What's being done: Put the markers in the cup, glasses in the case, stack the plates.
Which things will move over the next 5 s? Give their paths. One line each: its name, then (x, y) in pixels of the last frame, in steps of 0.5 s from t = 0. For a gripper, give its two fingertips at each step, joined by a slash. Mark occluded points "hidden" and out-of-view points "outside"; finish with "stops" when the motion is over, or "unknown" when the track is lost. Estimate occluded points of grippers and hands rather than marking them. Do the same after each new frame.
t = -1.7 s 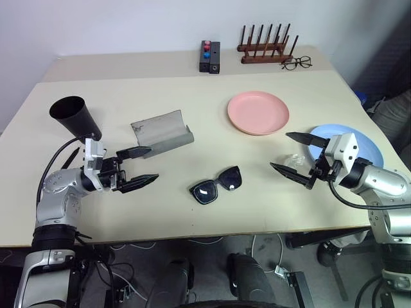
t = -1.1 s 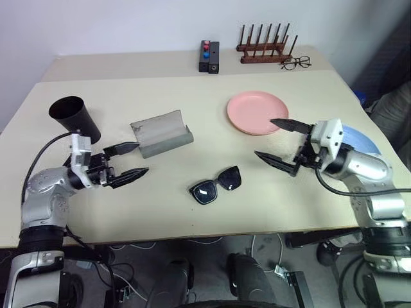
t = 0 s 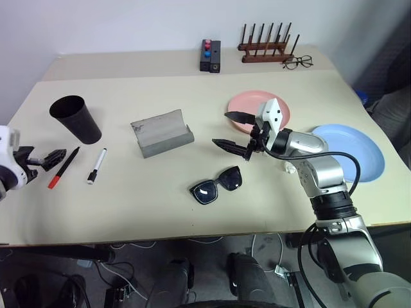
black marker with red cap: (64, 167) (63, 168) (62, 169) (57, 179) (50, 191) (54, 187) (63, 176) (73, 165) (72, 134) (63, 112) (54, 90)
left gripper: (34, 148)/(66, 150) (48, 154)/(70, 157) (62, 161)/(74, 163) (62, 171)/(65, 173) (63, 184)/(66, 185) (70, 179)/(72, 181) (74, 167)/(77, 169) (78, 155)/(81, 156) (76, 124)/(79, 126) (63, 102)/(67, 103) (51, 80)/(56, 81)
right gripper: (224, 114)/(212, 140) (227, 117)/(214, 143) (231, 119)/(217, 145) (231, 119)/(217, 146) (230, 119)/(217, 146) (228, 121)/(216, 151) (225, 124)/(215, 156) (222, 126)/(214, 162) (226, 118)/(217, 153) (230, 110)/(219, 144) (234, 103)/(221, 135)

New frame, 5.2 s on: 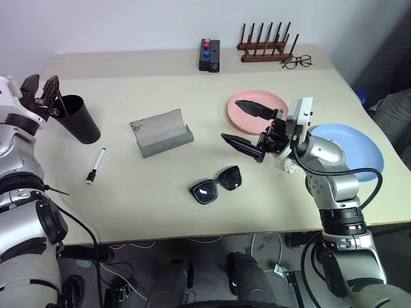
white marker with black cap: (96, 166) (96, 166) (96, 166) (98, 166) (100, 166) (103, 167) (106, 158) (109, 149) (88, 106) (51, 68) (39, 70)
left gripper: (38, 74)/(57, 75) (47, 65)/(78, 73) (81, 125)/(107, 135) (89, 136)/(108, 143) (98, 147)/(108, 151) (106, 156)/(109, 158) (109, 147)/(112, 149) (113, 139)/(116, 141) (87, 95)/(90, 96) (45, 56)/(50, 56) (31, 59)/(35, 58)
right gripper: (234, 102)/(221, 134) (234, 105)/(221, 137) (233, 113)/(226, 148) (233, 116)/(225, 151) (233, 119)/(225, 153) (233, 121)/(224, 155) (233, 122)/(223, 155) (232, 122)/(223, 155) (237, 113)/(225, 145) (241, 104)/(229, 136) (242, 102)/(230, 133)

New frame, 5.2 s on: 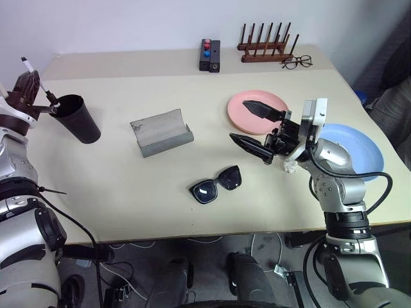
white marker with black cap: (40, 82) (50, 96) hidden hidden hidden hidden hidden hidden hidden hidden hidden
grey glasses case: (161, 133) (161, 133) (161, 133) (161, 133) (161, 134) (162, 136) (163, 138) (163, 138) (162, 144) (162, 150) (166, 152)
left gripper: (32, 71)/(37, 71) (44, 73)/(60, 76) (88, 83)/(113, 92) (162, 124)/(174, 134) (168, 134)/(174, 138) (170, 135)/(174, 138) (166, 135)/(173, 141) (170, 141)/(177, 149) (170, 148)/(172, 150) (167, 157)/(169, 159) (169, 163)/(171, 165)
right gripper: (242, 102)/(229, 133) (241, 103)/(228, 135) (243, 104)/(230, 135) (248, 115)/(235, 145) (252, 129)/(240, 158) (252, 129)/(239, 157) (248, 129)/(235, 157) (248, 127)/(234, 155) stops

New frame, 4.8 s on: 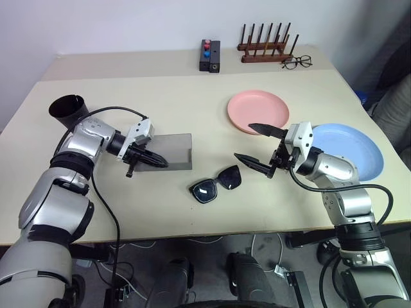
grey glasses case: (163, 153) (171, 151) stops
black sunglasses: (216, 185) (216, 185) (216, 185) (216, 185) (216, 185) (216, 185) (216, 185) (217, 184) (218, 184) (200, 150) (161, 121)
left gripper: (166, 164)/(168, 166) (173, 161)/(175, 164) (173, 141)/(175, 157) (162, 130)/(162, 151) (145, 135)/(147, 161) (139, 142)/(144, 170) (140, 142)/(146, 170) (140, 142)/(146, 170) (139, 142)/(146, 169) (134, 136)/(142, 162) (118, 136)/(131, 161)
right gripper: (248, 125)/(234, 153) (248, 125)/(234, 154) (246, 126)/(233, 155) (232, 140)/(222, 171) (216, 156)/(214, 189) (213, 163)/(216, 194) (217, 166)/(223, 192) (221, 170)/(225, 188) (225, 174)/(227, 183) (204, 143)/(206, 149) (165, 116)/(165, 123)

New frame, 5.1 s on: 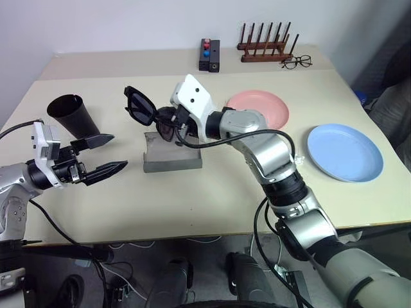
grey glasses case: (172, 151) (168, 152) (167, 153) (166, 156) (166, 159) (169, 158) (171, 158) stops
black sunglasses: (152, 116) (170, 135) (170, 144) (168, 147) (166, 149) (167, 153) (168, 154) (168, 154) (171, 153) stops
left gripper: (115, 136)/(128, 162) (113, 135)/(128, 161) (113, 135)/(128, 160) (112, 134)/(128, 160) (112, 134)/(127, 159) (112, 129)/(129, 153) (118, 111)/(137, 132) (142, 100)/(149, 108) (166, 126)/(168, 128) (163, 125)/(165, 127) (160, 124)/(162, 125)
right gripper: (156, 112)/(157, 118) (173, 133)/(173, 139) (173, 144)/(173, 149) (172, 146)/(172, 152) (171, 149)/(171, 155) (183, 127)/(168, 145) (195, 88)/(174, 109) (245, 119)/(232, 148) (243, 124)/(231, 153) (242, 124)/(229, 153) (241, 123)/(227, 153)

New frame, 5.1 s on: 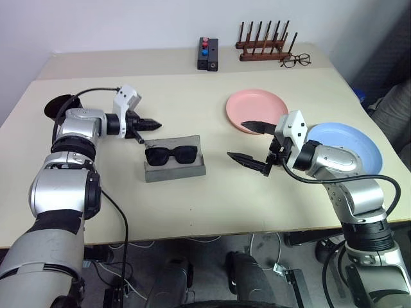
grey glasses case: (174, 158) (176, 165) (178, 170) (180, 172) stops
black sunglasses: (171, 155) (172, 161) (173, 165) hidden hidden hidden hidden hidden hidden hidden hidden
blue plate: (345, 153) (345, 153) (345, 153) (345, 153) (344, 149) (335, 130) (326, 110) (280, 86) (260, 108) stops
left gripper: (159, 124)/(162, 125) (162, 144)/(165, 146) (167, 143)/(170, 147) (172, 124)/(176, 134) (180, 112)/(185, 131) (177, 110)/(183, 130) (174, 107)/(181, 129) (163, 111)/(175, 131) (161, 114)/(174, 134) (171, 123)/(178, 148) (178, 127)/(183, 151)
right gripper: (241, 123)/(227, 153) (239, 122)/(225, 153) (248, 121)/(233, 151) (272, 119)/(255, 145) (298, 125)/(280, 145) (300, 122)/(289, 135) (303, 120)/(298, 126) (268, 103)/(264, 108) (261, 114)/(250, 129) (292, 124)/(274, 140) (294, 153)/(278, 168)

